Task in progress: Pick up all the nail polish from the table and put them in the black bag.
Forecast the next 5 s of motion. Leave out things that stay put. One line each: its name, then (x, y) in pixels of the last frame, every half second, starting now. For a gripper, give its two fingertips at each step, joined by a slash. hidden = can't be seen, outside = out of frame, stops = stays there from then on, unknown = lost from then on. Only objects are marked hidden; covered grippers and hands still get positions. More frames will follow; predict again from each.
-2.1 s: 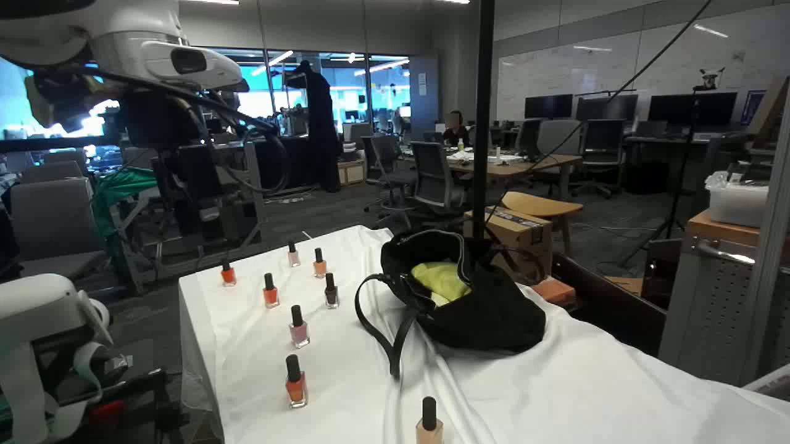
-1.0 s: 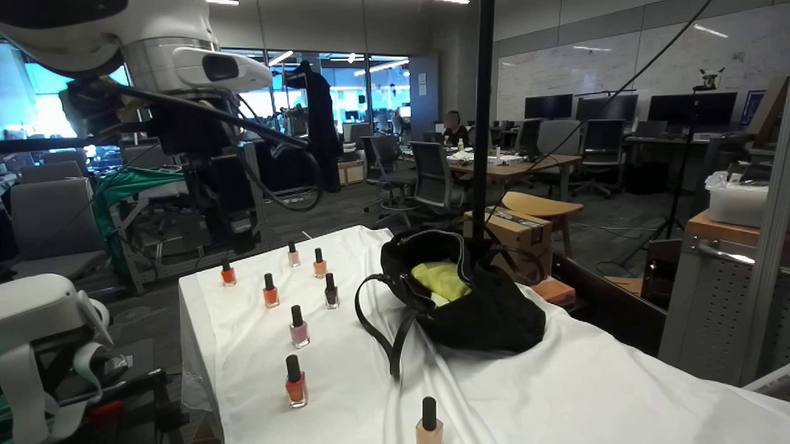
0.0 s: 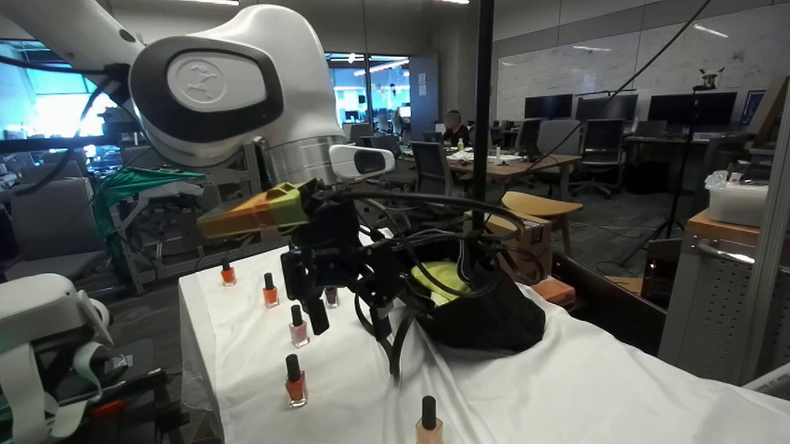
gripper: (384, 338)/(325, 334) (418, 362)/(355, 357) (430, 377)/(368, 364) (445, 400)/(382, 382) (459, 415)/(396, 394) (469, 426)/(405, 405) (476, 441)/(412, 416) outside/(414, 419) outside/(412, 423) outside/(414, 423) outside/(423, 433)

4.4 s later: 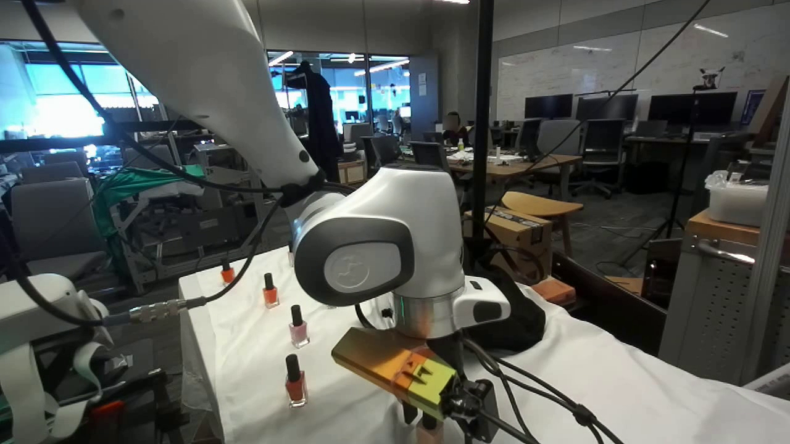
beige nail polish bottle: (428, 424) (431, 425) (433, 426) (433, 407) (429, 346) (425, 285) (422, 249) hidden hidden hidden hidden
gripper: outside/(413, 423) outside/(420, 430) outside/(432, 442) outside/(430, 436) (455, 365)/(431, 361) (447, 276)/(426, 278) (442, 253)/(425, 255) (449, 260)/(432, 262) (454, 266)/(432, 267) (455, 267)/(419, 268) (422, 275)/(384, 275)

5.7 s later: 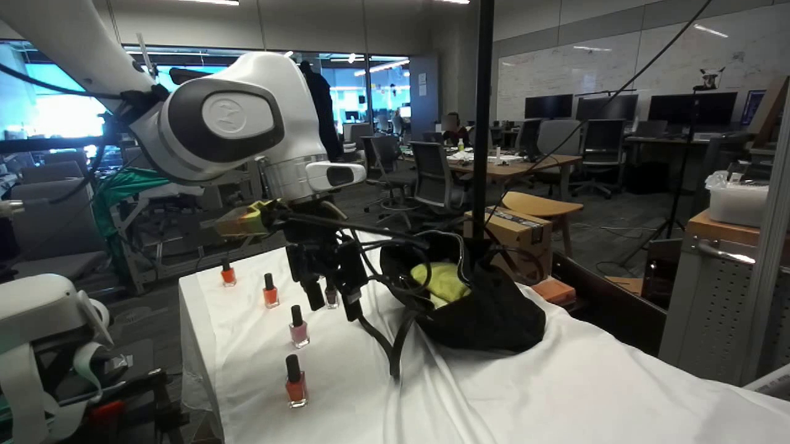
gripper: (357, 316)/(321, 308) (314, 362)/(289, 340) (297, 364)/(282, 334) (294, 373)/(285, 339) (292, 389)/(285, 353) (296, 402)/(289, 364) (303, 409)/(296, 370) (310, 408)/(304, 368) (306, 408)/(298, 369) (306, 408)/(297, 371) (304, 403)/(300, 385)

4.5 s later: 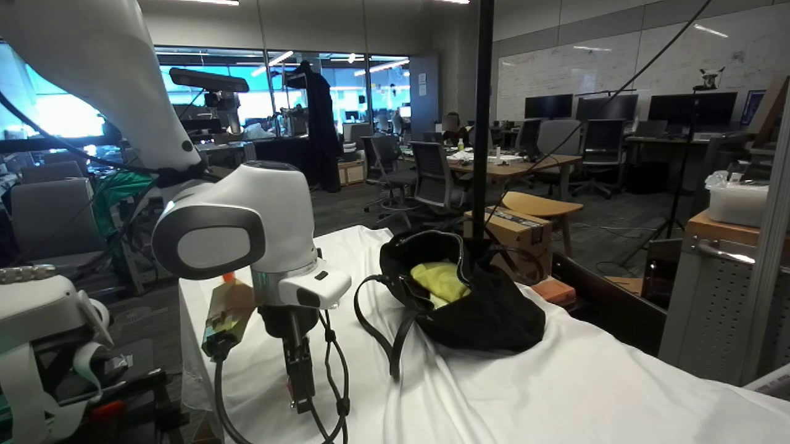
coral red nail polish bottle: (296, 385) (297, 376) (297, 368) (309, 347) (367, 273) hidden hidden hidden hidden hidden hidden
gripper: (306, 408)/(297, 370) (304, 403)/(300, 384) (296, 403)/(292, 386) (323, 361)/(314, 351) (384, 283)/(370, 282) (430, 264)/(415, 264) (459, 269)/(443, 270) (466, 263)/(434, 266) (446, 260)/(411, 263) (391, 262)/(359, 261) (325, 293)/(298, 286)

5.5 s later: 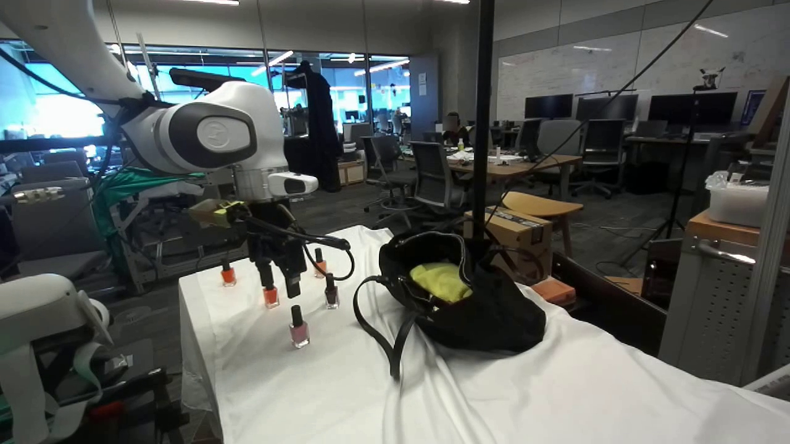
gripper: (295, 295)/(269, 285) (287, 300)/(261, 290) (296, 305)/(270, 295) (310, 312)/(282, 302) (319, 325)/(290, 313) (322, 336)/(293, 322) (321, 341)/(291, 327) (322, 341)/(292, 327) (317, 343)/(298, 334) (313, 343)/(300, 337) (312, 338)/(299, 333)

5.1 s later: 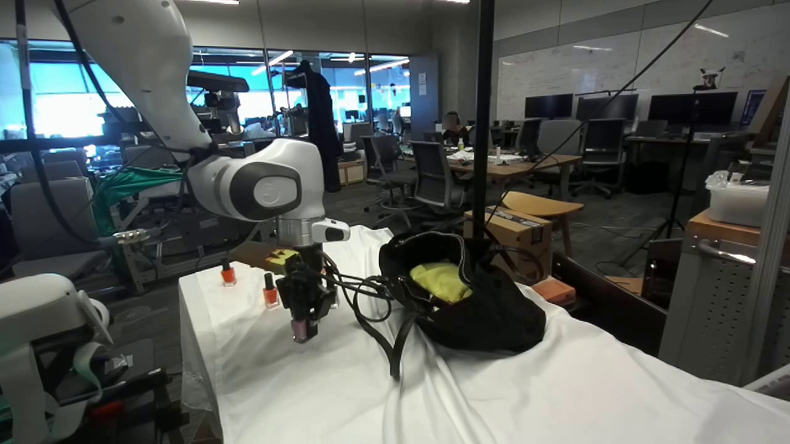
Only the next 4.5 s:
mauve pink nail polish bottle: (299, 323) (340, 289) (382, 254) (408, 242) (424, 268) (433, 300) stops
gripper: (314, 335)/(301, 330) (358, 295)/(345, 293) (404, 253)/(391, 252) (427, 249)/(414, 248) (439, 249)/(419, 248) (441, 247)/(411, 246) (413, 249)/(385, 248) (378, 257)/(353, 256) (347, 266)/(325, 260) (335, 260)/(314, 250)

